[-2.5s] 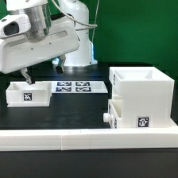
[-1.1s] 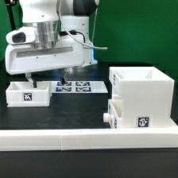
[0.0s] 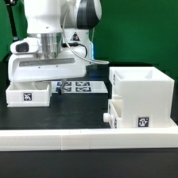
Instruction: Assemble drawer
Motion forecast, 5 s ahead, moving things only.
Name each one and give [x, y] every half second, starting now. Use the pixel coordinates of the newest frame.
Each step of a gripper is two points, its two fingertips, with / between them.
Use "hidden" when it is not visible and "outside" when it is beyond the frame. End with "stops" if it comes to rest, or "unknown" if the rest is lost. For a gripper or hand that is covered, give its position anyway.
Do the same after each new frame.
white drawer tray with knob: [29, 94] [31, 94] [34, 93] [43, 91] [50, 91] [56, 89] [64, 91] [70, 94] [76, 97] [84, 98] [90, 98]
gripper: [41, 96]/[57, 95] [48, 95]/[50, 95] [49, 95]/[50, 95] [58, 84]/[60, 83] [58, 87]/[59, 87] [56, 85]/[56, 85] [56, 87]/[56, 86] [62, 90]/[62, 89] [67, 92]/[67, 91] [74, 94]/[74, 93] [81, 95]/[81, 94]

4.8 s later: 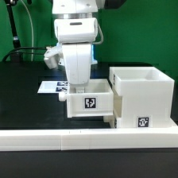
white drawer tray with knob: [89, 98] [92, 98] [95, 99] [97, 100] [100, 100] [104, 100] [104, 100] [104, 100] [104, 100] [104, 100] [109, 99]
gripper: [79, 94]/[79, 94] [83, 95]/[83, 94] [84, 96]/[84, 95] [86, 96]/[86, 95] [90, 96]/[89, 95] [92, 97]/[92, 96] [92, 92]/[91, 87] [74, 75]/[73, 66] [57, 78]/[57, 68] [51, 94]/[50, 81] [69, 100]/[69, 85]

